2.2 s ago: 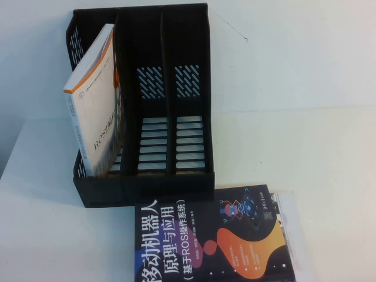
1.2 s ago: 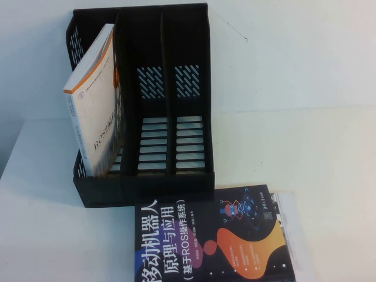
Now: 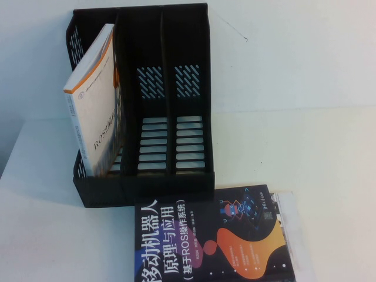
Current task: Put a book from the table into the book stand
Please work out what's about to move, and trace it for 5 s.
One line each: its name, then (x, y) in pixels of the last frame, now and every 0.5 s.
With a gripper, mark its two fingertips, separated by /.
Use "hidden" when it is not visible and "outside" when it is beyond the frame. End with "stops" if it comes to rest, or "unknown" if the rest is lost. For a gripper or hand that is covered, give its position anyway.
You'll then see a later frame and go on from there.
dark book with orange and purple cover: (209, 242) (209, 242) (209, 242) (207, 242) (204, 242) (200, 243) (193, 243) (186, 244) stops
left gripper: outside outside outside (65, 248)/(62, 261) (94, 240)/(85, 256) (122, 233)/(107, 250) (129, 227)/(113, 245) (113, 225)/(98, 243) (116, 225)/(102, 243) (131, 227)/(113, 247) (139, 231)/(118, 251)
right gripper: outside outside outside (356, 219)/(358, 229) (321, 225)/(326, 236) (286, 231)/(294, 242) (265, 233)/(274, 245) (264, 232)/(274, 244) outside outside outside

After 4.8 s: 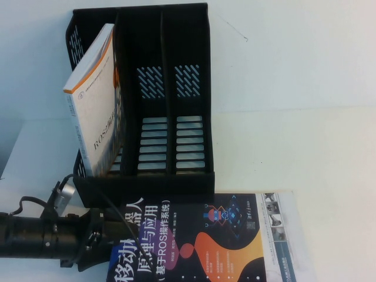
dark book with orange and purple cover: (187, 243) (187, 243) (192, 240) (186, 231) (174, 212) (143, 152) (101, 68) (92, 72) (97, 72) (106, 77) (113, 83)
left gripper: (137, 231)/(117, 251) (141, 229)/(119, 250) (140, 233)/(125, 244) (135, 217)/(121, 227) (126, 195)/(114, 203) (99, 125)/(87, 131) (59, 25)/(48, 31) (57, 30)/(46, 35) (70, 30)/(59, 34) (88, 34)/(81, 28) (104, 38)/(100, 25)

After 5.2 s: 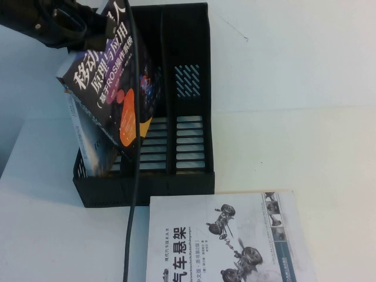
dark book with orange and purple cover: (116, 84) (124, 92) (132, 100) (142, 105) (154, 105) stops
left gripper: (110, 39)/(107, 25) (121, 41)/(115, 32) (132, 43)/(122, 39) (139, 45)/(127, 43) outside outside outside outside outside outside outside

